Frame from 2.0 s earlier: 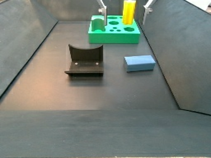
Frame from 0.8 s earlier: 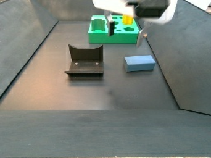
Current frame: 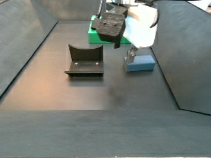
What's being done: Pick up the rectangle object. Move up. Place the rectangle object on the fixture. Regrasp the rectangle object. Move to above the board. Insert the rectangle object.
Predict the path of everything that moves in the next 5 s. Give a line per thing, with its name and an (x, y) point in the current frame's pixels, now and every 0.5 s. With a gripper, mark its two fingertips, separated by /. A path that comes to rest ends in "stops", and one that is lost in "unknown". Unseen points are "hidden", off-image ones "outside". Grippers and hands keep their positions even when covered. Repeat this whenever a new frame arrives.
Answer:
blue rectangular block: (139, 63) (139, 63) (139, 63) (140, 64) (140, 65) (139, 62) (141, 56) (143, 43) (140, 35) (133, 30) (126, 25)
gripper: (117, 49)/(129, 61) (120, 52)/(131, 65) (127, 56)/(135, 69) (128, 63)/(132, 71) (129, 64)/(131, 70) (128, 64)/(131, 70) (129, 55)/(132, 61) (130, 45)/(133, 50) (132, 29)/(136, 34) (131, 21)/(136, 25) (114, 26)/(122, 30)

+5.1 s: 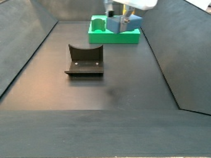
blue rectangular block: (124, 24) (113, 24) (104, 17) (94, 13) (87, 13) (85, 24) (86, 39) (86, 55) stops
gripper: (111, 26)/(119, 30) (103, 27)/(114, 30) (95, 22)/(108, 25) (86, 20)/(100, 22) (80, 20)/(93, 20) (79, 32)/(92, 32) (81, 51)/(92, 51) (80, 65)/(91, 64) (73, 62)/(96, 62) (70, 48)/(96, 46) (68, 31)/(95, 29)

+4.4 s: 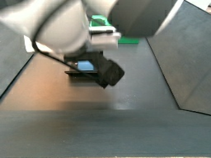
gripper: (71, 51)/(96, 50) (68, 34)/(95, 33) (69, 8)/(96, 5) (69, 7)/(96, 3) (69, 8)/(97, 3) (69, 7)/(97, 4) (69, 5)/(98, 3) (68, 5)/(98, 3) (73, 26)/(100, 23) (75, 43)/(100, 41) (75, 54)/(98, 52)

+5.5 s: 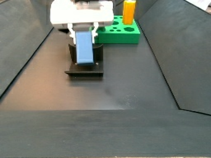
blue rectangular block: (84, 48) (82, 29) (80, 9) (83, 0) hidden hidden hidden hidden hidden (106, 0) (103, 0)
gripper: (80, 45)/(91, 44) (77, 25)/(89, 25) (74, 2)/(89, 2) outside outside outside outside outside outside outside outside

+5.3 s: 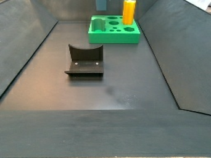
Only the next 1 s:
blue rectangular block: (101, 1) (100, 5) (99, 8)
gripper: outside (96, 1)/(103, 1) (94, 4)/(102, 4)

